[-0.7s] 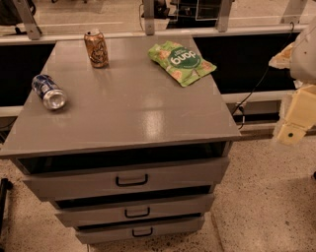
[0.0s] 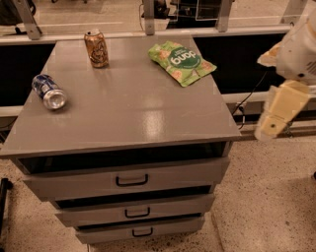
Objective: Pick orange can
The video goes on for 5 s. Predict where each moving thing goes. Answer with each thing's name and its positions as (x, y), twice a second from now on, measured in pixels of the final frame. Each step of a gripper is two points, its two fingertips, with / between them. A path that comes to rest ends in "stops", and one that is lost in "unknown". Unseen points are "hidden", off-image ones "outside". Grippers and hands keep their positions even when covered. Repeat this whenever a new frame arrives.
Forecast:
robot gripper: (262, 138)/(258, 61) (226, 121)/(228, 52) (191, 104)/(197, 42) (166, 93)/(175, 36) (143, 90)/(153, 36) (123, 81)/(139, 32) (108, 74)/(129, 30) (96, 68)/(121, 28) (83, 62)/(112, 27) (75, 58)/(104, 24) (76, 58)/(102, 27)

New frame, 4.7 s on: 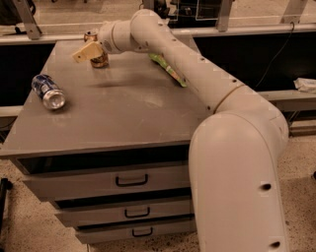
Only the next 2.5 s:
robot gripper: (73, 58)/(101, 25) (77, 58)/(102, 28) (82, 59)/(103, 32) (86, 58)/(101, 37) (88, 55)/(95, 43) (91, 52)/(98, 40)

